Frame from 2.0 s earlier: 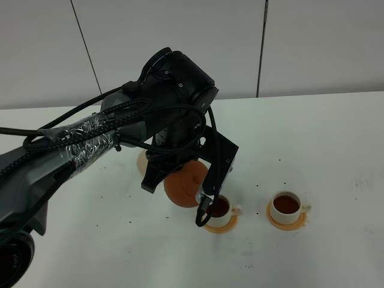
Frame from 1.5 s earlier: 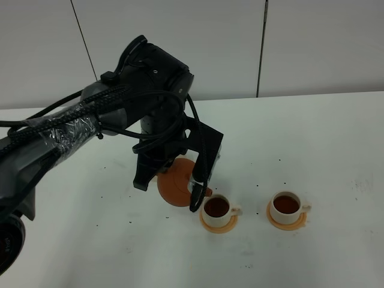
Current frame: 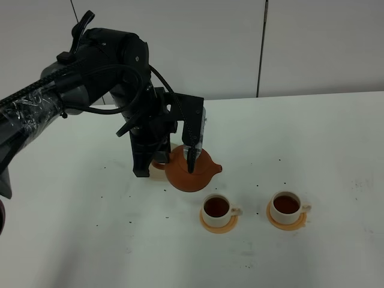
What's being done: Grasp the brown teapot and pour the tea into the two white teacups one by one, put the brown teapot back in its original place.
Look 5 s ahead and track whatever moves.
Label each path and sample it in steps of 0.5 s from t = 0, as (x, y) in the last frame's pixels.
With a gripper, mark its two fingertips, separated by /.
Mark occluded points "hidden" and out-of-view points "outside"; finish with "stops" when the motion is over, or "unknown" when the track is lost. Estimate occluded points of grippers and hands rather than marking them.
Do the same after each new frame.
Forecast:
brown teapot: (189, 169) (192, 165) (192, 161) (190, 156) (181, 150) (166, 147) (162, 150) (162, 153) (162, 155) stops
black robot gripper: (156, 166)/(161, 160) (159, 165)/(164, 159) (159, 161)/(165, 156) (159, 157)/(164, 152) (151, 155)/(156, 150) (137, 156)/(142, 150) (134, 159)/(138, 153) (134, 162)/(139, 156) (134, 165)/(139, 159) (132, 167)/(138, 160) (130, 170)/(137, 162)

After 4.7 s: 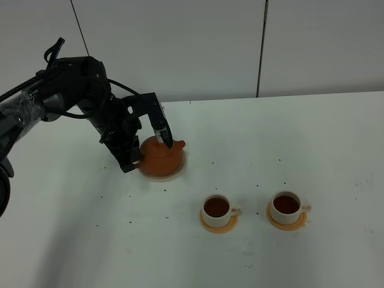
black robot gripper: (131, 169)/(137, 161) (129, 171)/(137, 162) (129, 172)/(138, 163) (124, 160)/(135, 151) (47, 127)/(59, 101) outside outside outside outside outside outside

